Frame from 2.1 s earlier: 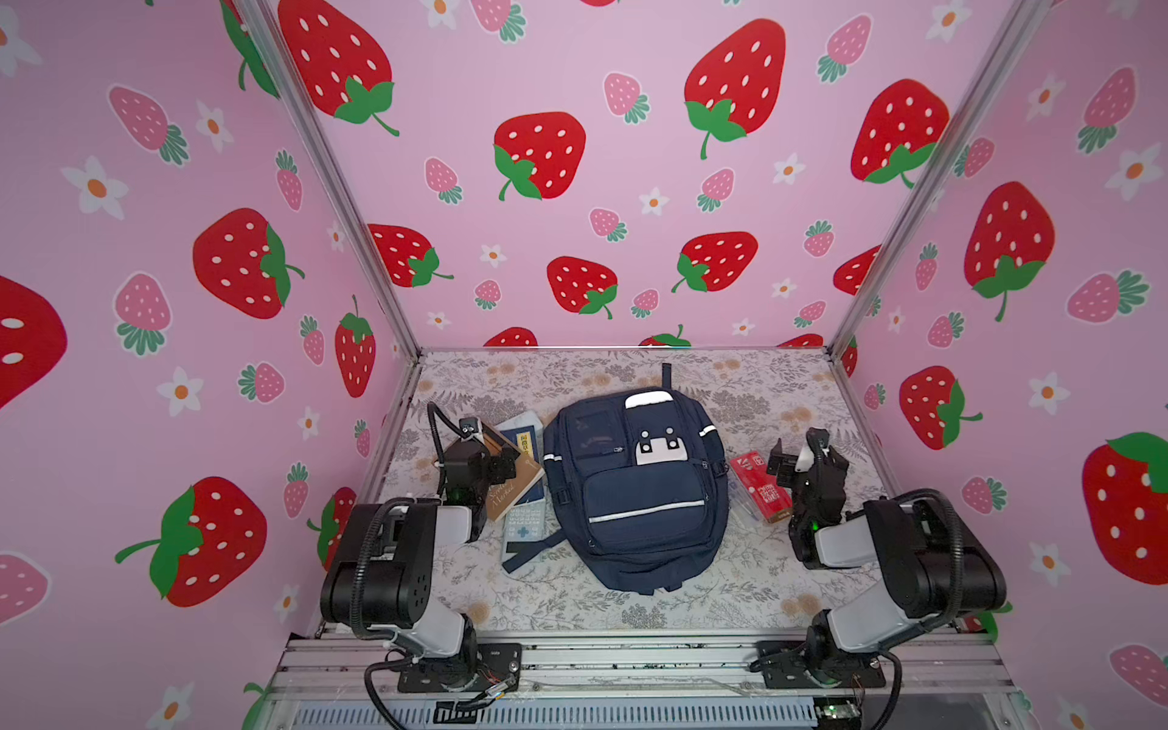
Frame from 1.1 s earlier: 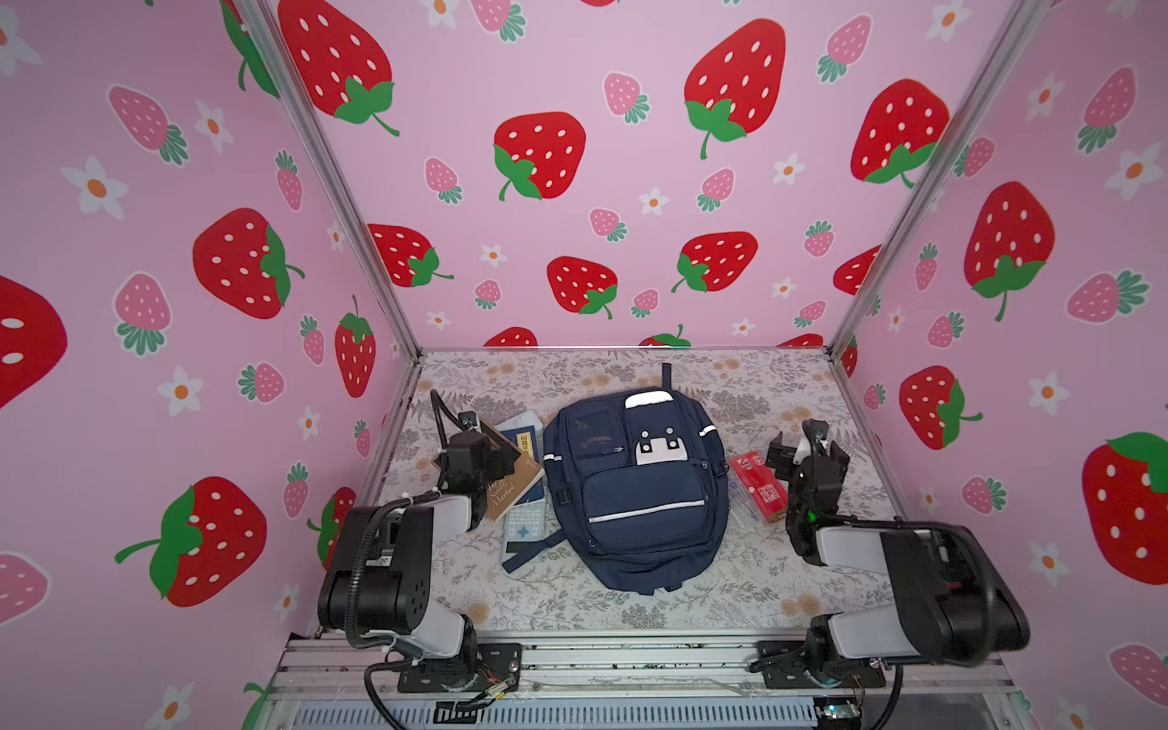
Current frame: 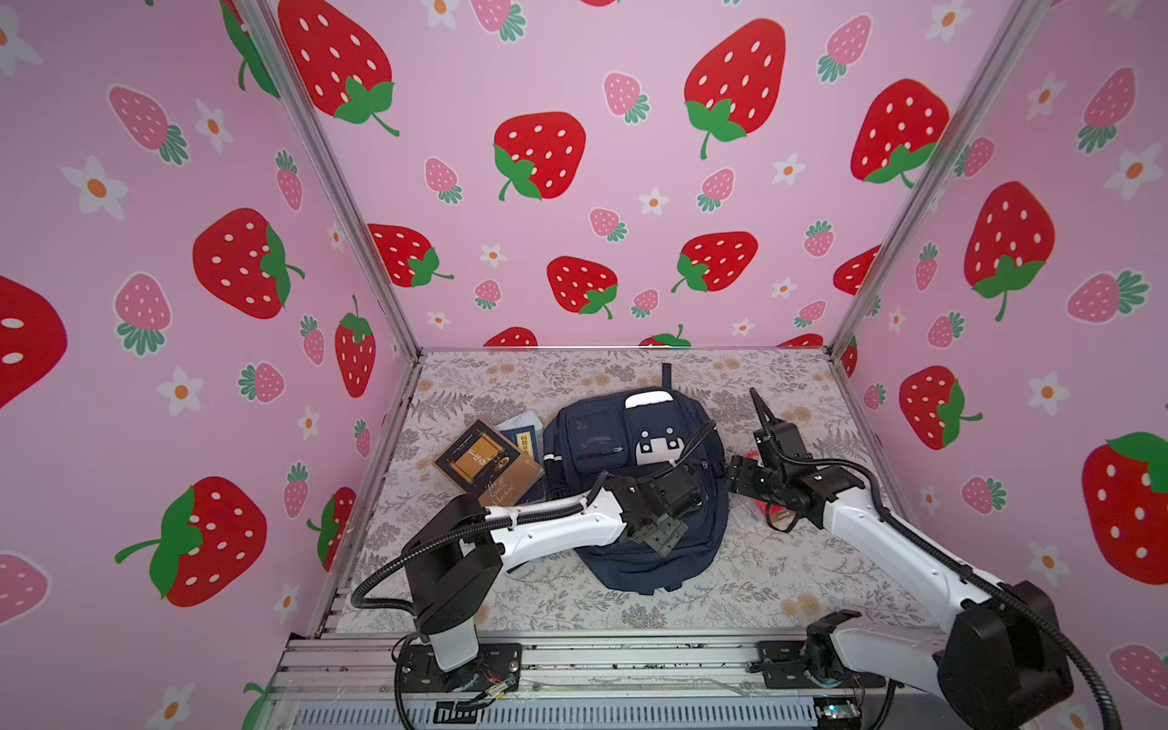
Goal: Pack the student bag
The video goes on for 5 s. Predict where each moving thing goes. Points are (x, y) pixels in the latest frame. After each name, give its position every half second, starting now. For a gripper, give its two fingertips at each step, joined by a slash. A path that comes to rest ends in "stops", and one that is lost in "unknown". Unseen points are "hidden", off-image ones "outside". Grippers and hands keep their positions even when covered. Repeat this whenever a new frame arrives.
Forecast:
brown and black book: (489, 469) (489, 469) (489, 469) (488, 470) (480, 472) (465, 482) (453, 489) stops
robot's left gripper: (636, 500)/(669, 529) (651, 513)/(682, 541) (654, 516)/(656, 517) (646, 503)/(648, 504) (628, 486)/(629, 486) (624, 481)/(625, 481) stops
robot's right gripper: (729, 472)/(763, 484) (740, 475)/(772, 491) (738, 484)/(757, 495) (721, 470)/(738, 478) (713, 479)/(729, 485) (707, 490)/(717, 493) (706, 485)/(714, 487) (703, 486)/(709, 488) stops

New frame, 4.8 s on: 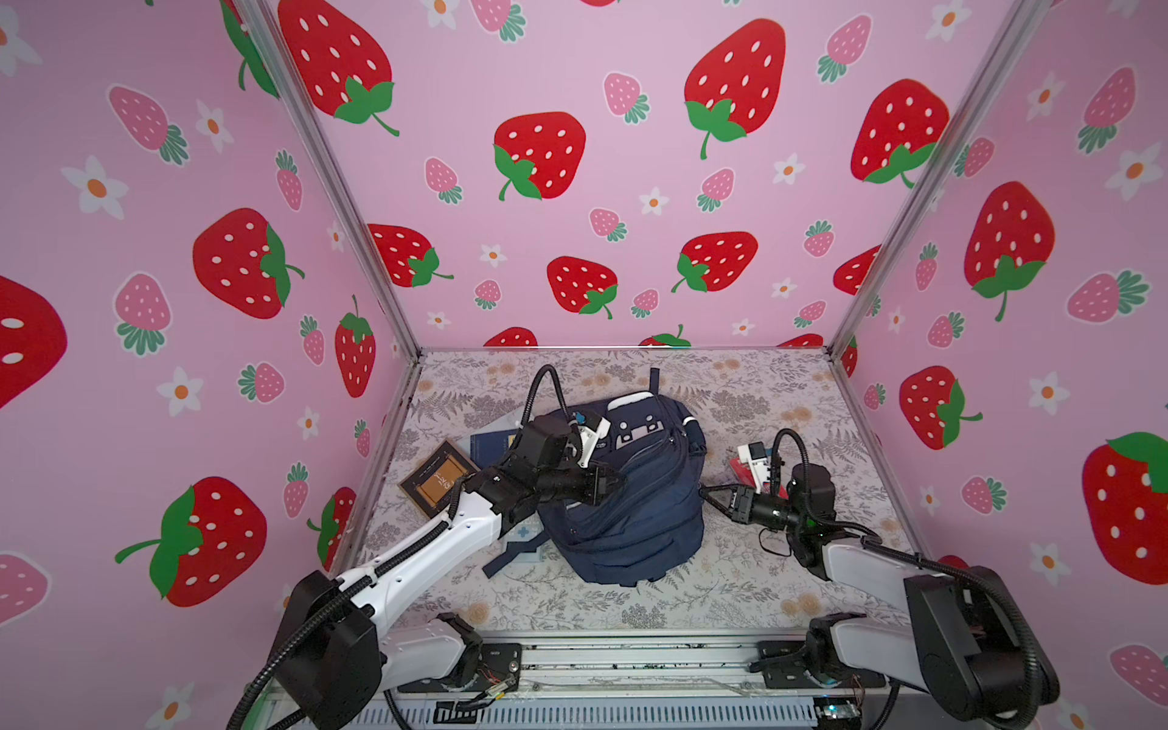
navy backpack: (620, 484) (619, 482) (620, 478) (623, 472) (624, 465) (624, 459) (624, 457) (624, 455) (630, 454) (638, 453) (641, 450)
robot's left gripper: (622, 477)/(623, 477) (621, 476)/(622, 477) (620, 476)/(622, 476) (621, 469)/(622, 469) (635, 450)/(637, 450) (622, 462)/(644, 466) (603, 488)/(632, 504) (621, 467)/(623, 468) (627, 457)/(628, 457) (625, 451)/(627, 452) (637, 450)/(639, 450)
robot's right gripper: (699, 493)/(700, 493) (700, 494)/(702, 495) (698, 493)/(699, 494) (715, 479)/(716, 479) (699, 494)/(700, 494) (685, 501)/(686, 501) (685, 501)/(686, 501) (684, 498)/(685, 498) (662, 502)/(663, 502) (677, 504)/(678, 504) (653, 516)/(655, 515)

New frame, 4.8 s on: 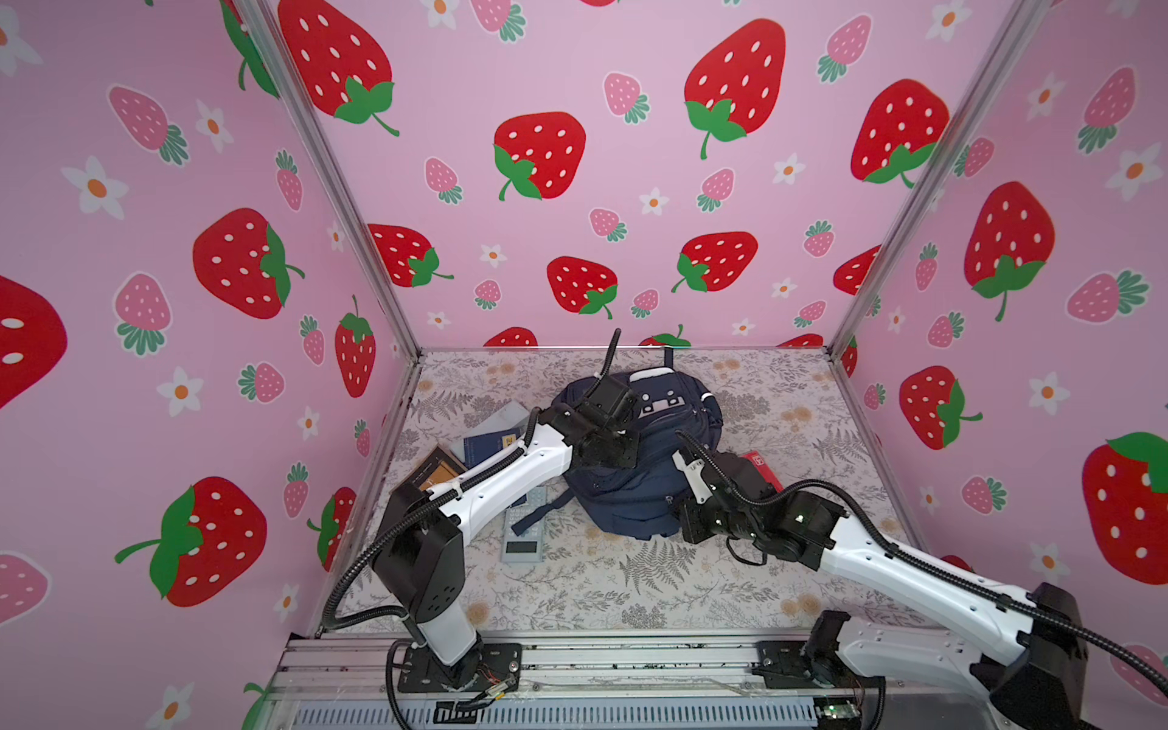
blue book with yellow label: (496, 465) (496, 465) (496, 465) (496, 466) (495, 469) (495, 469) (492, 470) (492, 468) (513, 451) (556, 433) (570, 441)
robot's left gripper: (628, 452)/(630, 452) (649, 441)/(650, 441) (656, 420)/(657, 420) (639, 455)/(641, 455) (576, 436)/(602, 433) (468, 499)/(493, 481) (474, 511)/(490, 493) (480, 518)/(496, 500) (475, 501)/(497, 480) (498, 463)/(518, 440) (521, 449)/(533, 434)
robot's right gripper: (670, 511)/(671, 511) (628, 517)/(629, 516) (622, 502)/(623, 502) (626, 501)/(651, 496) (590, 456)/(614, 449) (521, 464)/(540, 458) (508, 468)/(526, 466) (510, 465)/(515, 465) (530, 441)/(531, 441) (582, 433)/(583, 433) (598, 440)/(599, 440)

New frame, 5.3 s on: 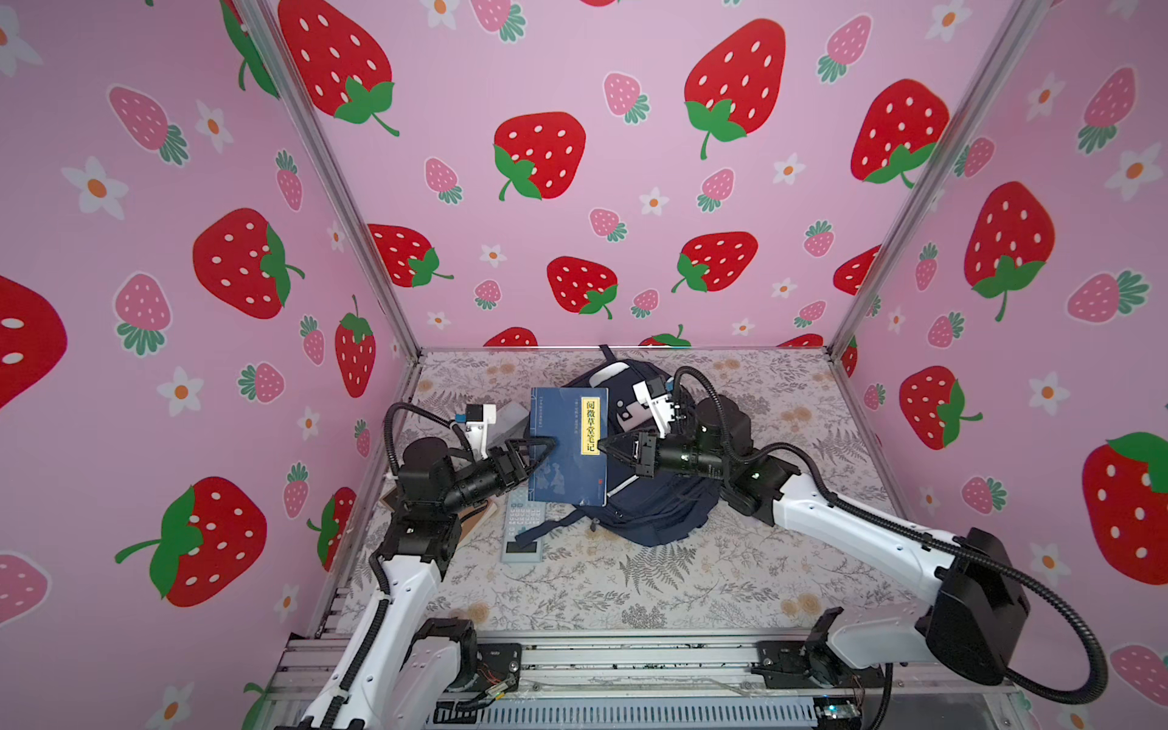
blue book with yellow label: (568, 445) (573, 447) (587, 447) (597, 449) (655, 416) (772, 453) (771, 459) (761, 458) (726, 473) (685, 490) hidden
robot's left gripper: (542, 450)/(552, 442) (553, 445)/(554, 444) (565, 444)/(566, 443) (575, 446)/(576, 445) (573, 440)/(599, 438) (639, 461)/(671, 483) (650, 478)/(668, 494) (658, 476)/(659, 476) (645, 446)/(646, 446) (648, 436)/(649, 437) (653, 438)/(653, 439)
robot's right gripper: (599, 446)/(600, 446) (603, 444)/(610, 444) (608, 459)/(615, 456) (620, 460)/(619, 459) (668, 428)/(670, 428) (773, 461)/(776, 463) (774, 470)/(776, 472) (766, 467)/(769, 469) (730, 479)/(732, 481) (689, 488)/(690, 489) (666, 472)/(667, 473)

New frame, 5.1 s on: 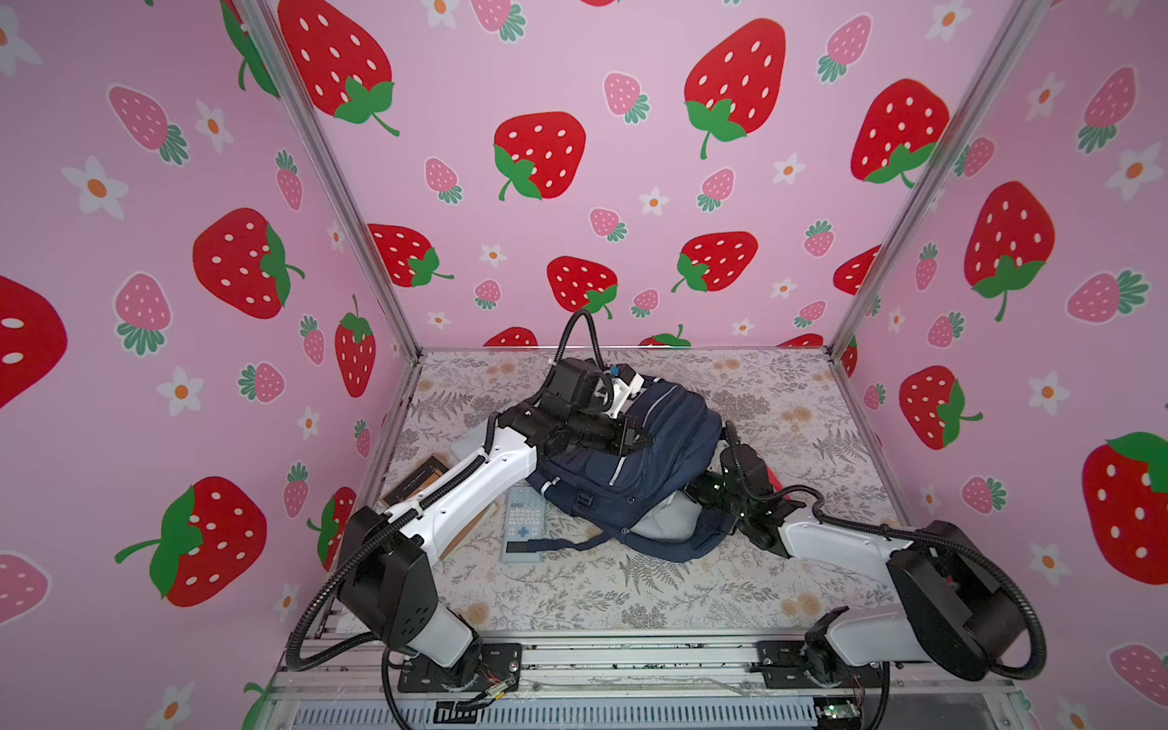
navy backpack: (633, 462) (631, 469) (620, 468) (610, 467) stops
robot's left gripper: (653, 439)/(653, 439) (641, 453)/(642, 453) (621, 462)/(640, 464) (452, 497)/(485, 476) (422, 543)/(447, 507) (440, 487)/(468, 466) (453, 488)/(480, 476) (466, 492)/(468, 491) (455, 501)/(472, 494) (465, 505)/(495, 501) (465, 505)/(484, 502)
robot's right gripper: (661, 467)/(665, 471) (697, 467)/(712, 480) (726, 463)/(742, 474) (676, 469)/(693, 473) (627, 478)/(643, 478) (607, 484)/(621, 482) (609, 488)/(623, 487) (614, 488)/(627, 487) stops

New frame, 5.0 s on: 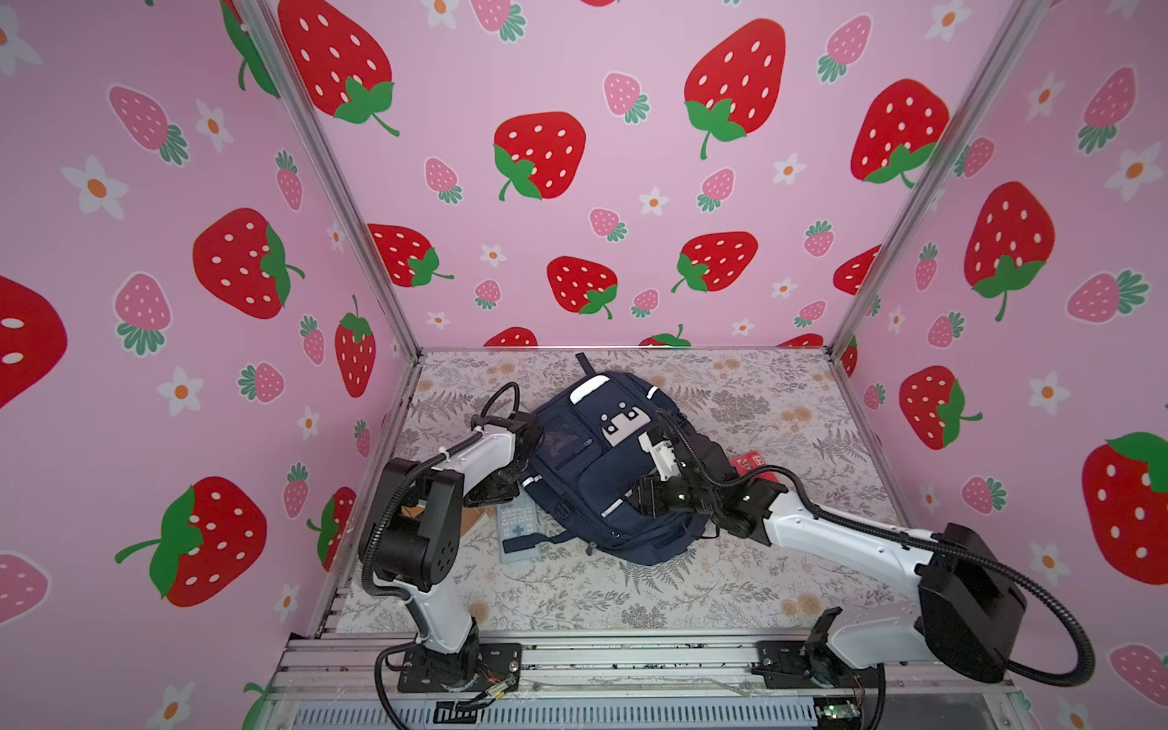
brown and black book: (438, 504) (438, 504) (445, 501) (499, 481) (552, 461) (588, 448) (591, 451) (595, 444) (600, 455) (593, 458) (584, 458)
robot's left gripper: (465, 505)/(484, 502) (466, 513)/(482, 511) (473, 510)/(473, 510) (483, 457)/(484, 457) (547, 420)/(547, 420) (578, 436)/(578, 437) (595, 451)/(595, 451) (580, 461)/(614, 483) (508, 447)/(555, 440) (546, 446)/(575, 444) (549, 443)/(566, 441)
robot's right gripper: (617, 494)/(630, 492) (617, 494)/(630, 492) (618, 494)/(630, 492) (603, 472)/(616, 470) (587, 389)/(607, 391) (608, 378)/(633, 389) (618, 413)/(637, 426) (629, 427)/(631, 429) (630, 438)/(630, 438) (617, 436)/(617, 436) (610, 440)/(610, 440)

